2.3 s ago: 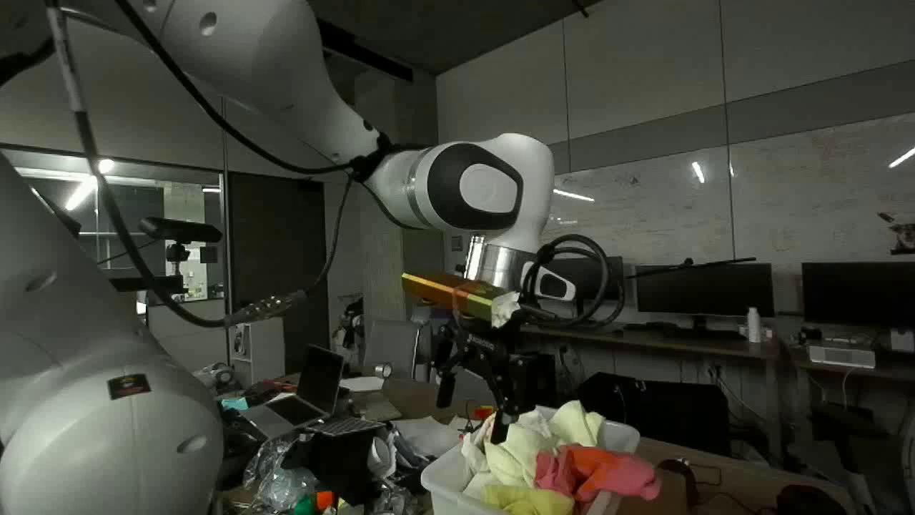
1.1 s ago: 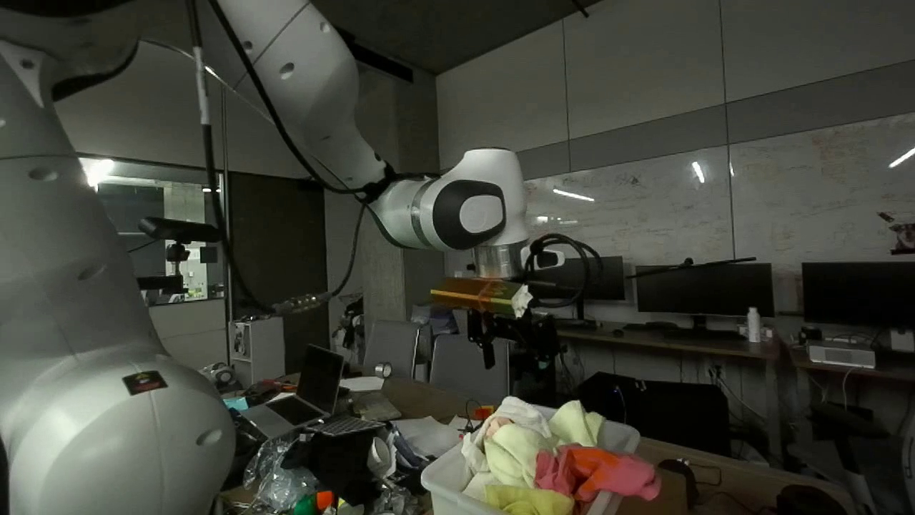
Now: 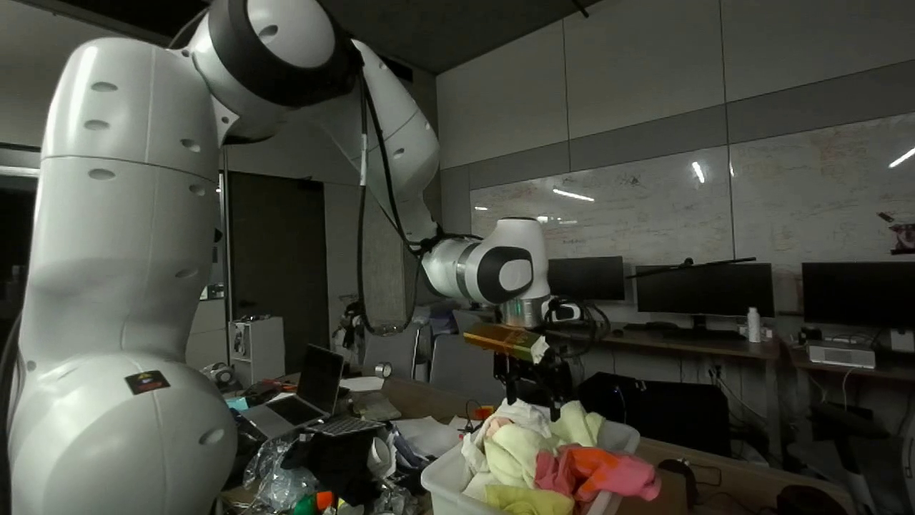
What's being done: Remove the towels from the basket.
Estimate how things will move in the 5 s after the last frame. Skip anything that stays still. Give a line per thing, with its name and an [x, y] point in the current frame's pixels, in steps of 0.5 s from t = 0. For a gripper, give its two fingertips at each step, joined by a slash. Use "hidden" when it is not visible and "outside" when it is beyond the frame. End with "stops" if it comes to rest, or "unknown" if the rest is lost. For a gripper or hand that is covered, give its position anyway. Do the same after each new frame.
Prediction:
pink towel with orange print: [593, 475] [593, 475] [593, 475] [593, 475] [593, 475] [593, 475] [589, 472] [583, 467] [579, 448] [563, 401] [536, 342]
pale yellow towel: [539, 446] [539, 446] [539, 446] [538, 446] [537, 446] [534, 448] [532, 448] [532, 433] [526, 395] [511, 340] [493, 289]
white towel: [500, 448] [500, 448] [500, 448] [499, 448] [497, 449] [494, 451] [493, 452] [493, 455] [496, 435] [496, 403] [488, 379]
gripper: [554, 417]/[514, 403] [567, 447]/[526, 429] [576, 454]/[536, 435] [568, 462]/[529, 440] [539, 457]/[508, 428] [533, 470]/[505, 439] [523, 469]/[511, 455] [532, 440]/[527, 435] [535, 389]/[530, 384] [522, 330]/[518, 326] [507, 275]/[504, 271]

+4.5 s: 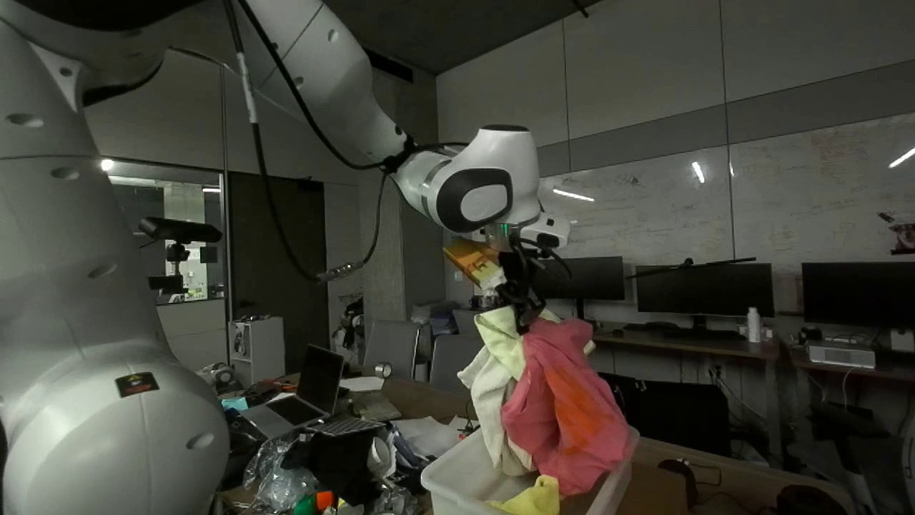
pink towel with orange print: [565, 405] [538, 346] [480, 348] [417, 362] [388, 394] hidden hidden hidden hidden hidden hidden
pale yellow towel: [512, 343] [494, 292] [443, 290] [385, 298] [362, 323] hidden hidden hidden hidden hidden hidden
white towel: [496, 405] [488, 381] [435, 380] [366, 393] [339, 425] [349, 459] [378, 498] [386, 508] stops
gripper: [523, 334]/[519, 330] [509, 279]/[505, 275] [477, 252]/[474, 247] [401, 290]/[398, 286] [363, 321]/[359, 318] [384, 338]/[374, 332] [447, 353]/[419, 344] [505, 394]/[474, 380] [537, 435]/[501, 417] [560, 480]/[520, 458] [575, 511]/[532, 487]

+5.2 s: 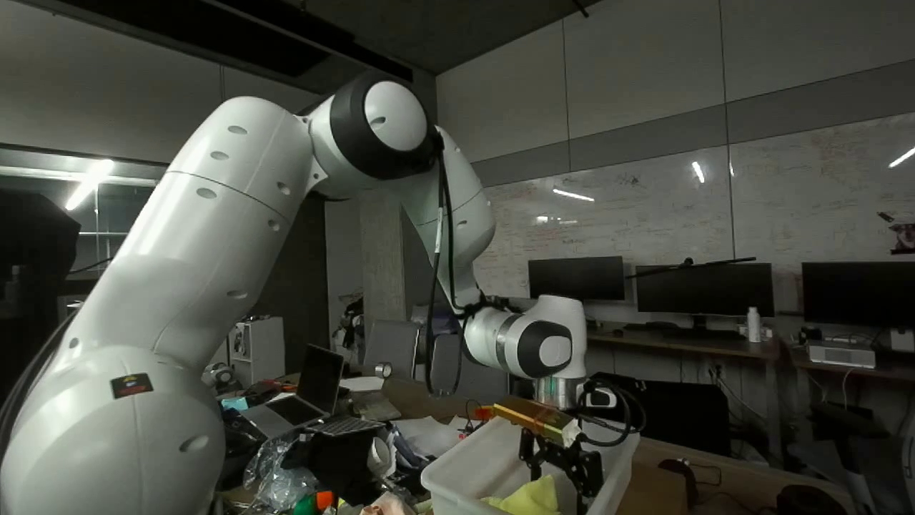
bright yellow towel: [528, 502] [529, 505] [532, 501] [539, 481] [537, 414] [474, 353] [426, 366] [418, 370] hidden hidden hidden
gripper: [580, 514]/[537, 491] [577, 513]/[549, 499] [566, 500]/[563, 498] [565, 448]/[562, 446] [543, 356]/[540, 355] [487, 306]/[486, 304] [418, 333]/[415, 332] [423, 327]/[421, 326] [451, 343]/[436, 339] [468, 378]/[438, 376] [488, 377]/[449, 375]

